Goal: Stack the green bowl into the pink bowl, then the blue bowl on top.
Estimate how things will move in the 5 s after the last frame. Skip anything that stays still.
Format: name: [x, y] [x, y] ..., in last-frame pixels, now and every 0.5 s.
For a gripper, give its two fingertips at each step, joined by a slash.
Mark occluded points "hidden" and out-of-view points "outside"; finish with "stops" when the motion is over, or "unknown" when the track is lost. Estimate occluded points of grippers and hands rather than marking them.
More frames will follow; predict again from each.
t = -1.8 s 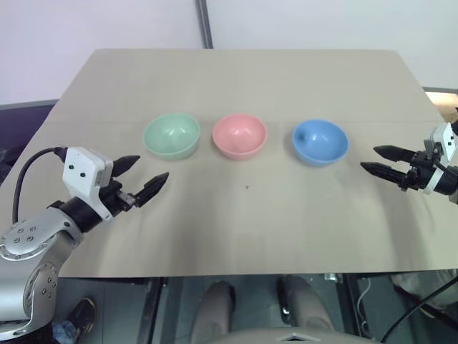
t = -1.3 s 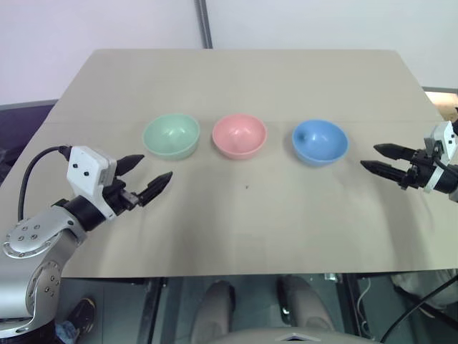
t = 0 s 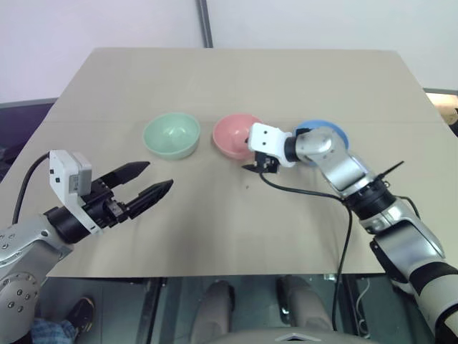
pink bowl: [240, 135] [240, 124] [260, 150] [261, 178] [253, 182] stops
green bowl: [172, 136] [172, 136] [172, 136] [172, 136] [172, 136] [172, 136] [172, 136] [171, 136] [170, 133] [180, 132] [227, 139]
left gripper: [150, 163]/[173, 180] [150, 161]/[174, 179] [152, 160]/[175, 179] [155, 158]/[177, 177] [158, 158]/[180, 178] [159, 159]/[181, 179] [150, 154]/[174, 172] [157, 149]/[178, 166] [177, 147]/[189, 161] [189, 146]/[198, 156] [227, 157]/[233, 167]
right gripper: [245, 141]/[241, 166] [247, 140]/[245, 154] [269, 166]/[266, 175] [272, 196]/[267, 207] [251, 194]/[252, 213] [257, 187]/[261, 211] [299, 166]/[296, 185] [324, 147]/[316, 163] [330, 140]/[321, 156] [331, 139]/[324, 157] [334, 141]/[328, 160]

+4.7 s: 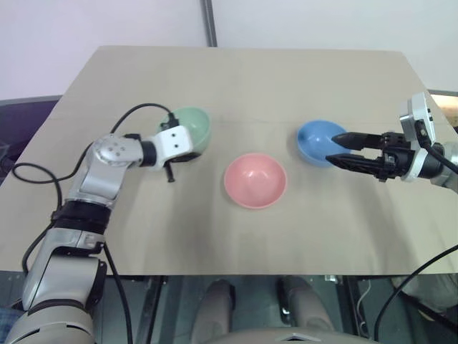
green bowl: [183, 132] [256, 144] [257, 171] [253, 178] stops
blue bowl: [320, 143] [320, 143] [320, 143] [320, 143] [320, 143] [320, 143] [311, 137] [277, 137] [249, 170] [253, 175] [252, 175]
left gripper: [193, 146]/[201, 154] [250, 165]/[254, 176] [262, 175]/[254, 199] [244, 117]/[247, 146] [207, 113]/[214, 138] [174, 136]/[181, 156] [170, 140]/[176, 158] [177, 143]/[182, 162] [184, 144]/[188, 164] [178, 146]/[184, 165] [157, 150]/[167, 167]
right gripper: [331, 138]/[325, 158] [336, 143]/[331, 162] [337, 143]/[332, 162] [335, 145]/[329, 164] [326, 148]/[320, 165] [316, 149]/[310, 165] [304, 153]/[298, 162] [274, 154]/[269, 166] [245, 177]/[246, 195] [272, 158]/[275, 185] [340, 145]/[335, 161]

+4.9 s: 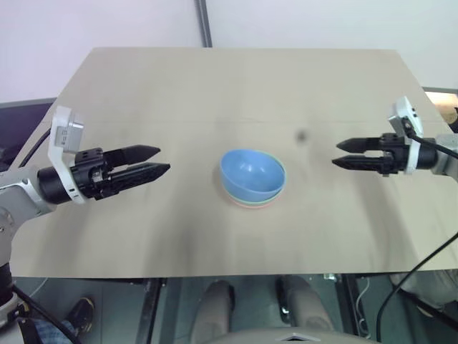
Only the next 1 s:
left gripper: [161, 150]/[170, 166] [139, 153]/[154, 168] [137, 156]/[153, 171]
right gripper: [336, 145]/[331, 161] [359, 145]/[352, 160] [359, 144]/[352, 159]

